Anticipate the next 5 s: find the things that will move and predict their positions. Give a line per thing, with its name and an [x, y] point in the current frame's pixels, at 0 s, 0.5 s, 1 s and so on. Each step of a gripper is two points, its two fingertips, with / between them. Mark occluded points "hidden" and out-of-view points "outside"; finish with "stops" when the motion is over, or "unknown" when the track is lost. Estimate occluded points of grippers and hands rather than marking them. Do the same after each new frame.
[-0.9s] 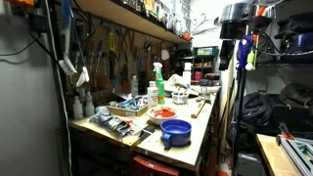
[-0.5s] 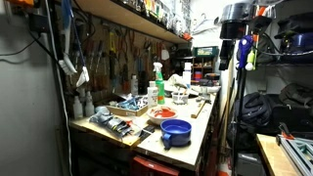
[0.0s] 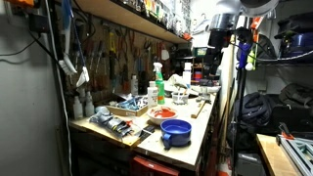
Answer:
gripper: [212, 76]/[206, 77] [203, 79]/[196, 81] [203, 78]/[196, 81] [207, 79]/[196, 80] [212, 79]/[198, 79] [201, 79]/[187, 78] [193, 81]/[180, 80] [184, 84]/[176, 83] [185, 88]/[177, 87] [183, 89]/[176, 88] [181, 90]/[176, 90]

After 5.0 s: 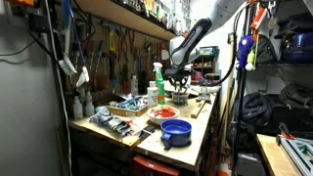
thin white-handled brush: [179, 94] [179, 94] [179, 93] [179, 90] [177, 81] [170, 83] [173, 82] [168, 90] [169, 107] [170, 116] [170, 121]
gripper: [181, 90]/[176, 90] [182, 91]/[176, 91] [180, 91]/[179, 91] [180, 85]/[178, 85] [179, 76]/[178, 76] [165, 77]/[163, 77] [170, 79]/[168, 78] [159, 84]/[157, 83] [154, 99]/[152, 99] [156, 109]/[154, 109] [155, 114]/[153, 114]

